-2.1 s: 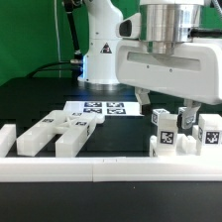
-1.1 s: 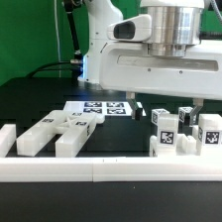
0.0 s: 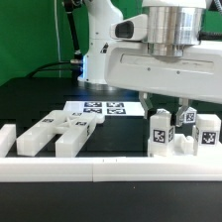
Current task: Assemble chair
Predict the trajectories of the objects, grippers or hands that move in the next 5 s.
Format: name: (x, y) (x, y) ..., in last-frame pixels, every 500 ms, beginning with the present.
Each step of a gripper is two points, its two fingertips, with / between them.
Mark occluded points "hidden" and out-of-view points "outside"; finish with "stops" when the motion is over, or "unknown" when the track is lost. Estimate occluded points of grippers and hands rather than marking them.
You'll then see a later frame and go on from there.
white chair leg: (162, 135) (163, 134) (166, 135) (163, 134) (158, 133) (156, 132) stops
white chair leg: (207, 135) (207, 134) (209, 135) (206, 135) (202, 135) (199, 135) stops
white chair seat: (181, 152) (181, 151) (183, 152) (181, 151) (178, 151) (176, 151) stops
gripper: (154, 120)/(172, 124) (157, 119)/(170, 124) (164, 119)/(170, 125) (165, 119)/(166, 125) (162, 117)/(158, 123) (162, 115)/(156, 125) (165, 107)/(173, 117) (165, 105)/(172, 116) (163, 104)/(173, 114) (161, 99)/(177, 108) (153, 98)/(186, 105)

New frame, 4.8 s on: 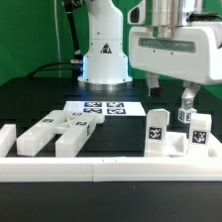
white chair leg: (156, 132) (156, 132) (156, 132) (156, 132) (156, 132) (156, 132) (155, 132) (156, 127) (154, 107) (147, 89) (140, 93)
white chair leg: (199, 135) (199, 135) (199, 135) (199, 135) (199, 135) (198, 134) (198, 134) (199, 131) (199, 112) (193, 93) (184, 98)
white chair seat: (176, 151) (176, 151) (176, 151) (176, 151) (176, 150) (175, 150) (174, 149) (175, 145) (172, 127) (167, 107) (160, 105)
gripper: (157, 98)/(183, 106) (148, 99)/(186, 104) (139, 102)/(179, 105) (132, 111)/(171, 113) (131, 130)/(169, 135) (131, 141)/(168, 146) (140, 143)/(155, 145) (144, 139)/(146, 139) (143, 113)/(145, 113) (137, 97)/(139, 97) (132, 94)/(134, 95)

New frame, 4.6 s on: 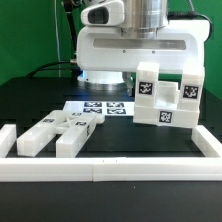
white chair leg: (146, 86) (138, 95) (130, 104) (119, 118) (111, 133) (110, 136) stops
white chair leg: (191, 89) (182, 100) (172, 111) (157, 126) (140, 143) (135, 146) stops
white chair seat: (165, 103) (158, 106) (151, 110) (143, 114) (142, 119) (141, 121) stops
gripper: (136, 96)/(138, 96) (131, 94)/(133, 95) (124, 96)/(126, 96) (115, 102)/(117, 103) (108, 108)/(110, 109) (92, 107)/(121, 115) (76, 105)/(110, 112) (68, 100)/(102, 106) (58, 109)/(95, 112) (51, 109)/(90, 112) (46, 116)/(83, 120)

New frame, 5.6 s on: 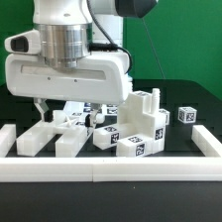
white chair backrest: (61, 130) (61, 130) (61, 130) (61, 130) (61, 130) (61, 130) (59, 130) (57, 128) (53, 107) (50, 83) (51, 80)
gripper: (49, 122)/(85, 125) (48, 126)/(84, 128) (51, 134)/(87, 137) (51, 135)/(87, 138) (52, 143)/(88, 146) (52, 144)/(87, 147) (62, 145)/(77, 146) (61, 144)/(76, 146) (58, 120)/(74, 121) (56, 95)/(72, 95) (56, 97)/(72, 97)

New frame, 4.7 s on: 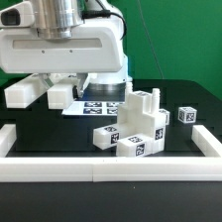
white chair backrest: (51, 85) (50, 77) (53, 59) (72, 61) (85, 62) (107, 64) (125, 65) (134, 68) (141, 71) (148, 73) (152, 75)
gripper: (56, 97)/(73, 97) (56, 89)/(72, 89) (59, 69)/(75, 68) (62, 69)/(77, 69) (71, 72)/(82, 74) (101, 70)/(112, 73) (104, 74)/(115, 77) (121, 77)/(132, 80) (126, 79)/(137, 82) (131, 81)/(143, 85) (137, 83)/(149, 86)

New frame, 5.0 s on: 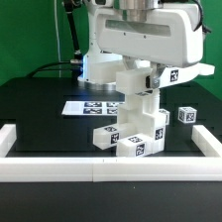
white chair backrest: (152, 75) (153, 77) (150, 77) (152, 78) (153, 79) (154, 79) (152, 79) (152, 79) (152, 82) (152, 86) (153, 90)
gripper: (137, 83)/(149, 86) (139, 84)/(151, 88) (138, 85)/(151, 88) (140, 86)/(153, 89) (142, 87)/(156, 91) (142, 87)/(155, 91) (141, 87)/(155, 91) (140, 87)/(153, 91) (143, 87)/(156, 90) (143, 89)/(156, 92) (141, 95)/(154, 99)

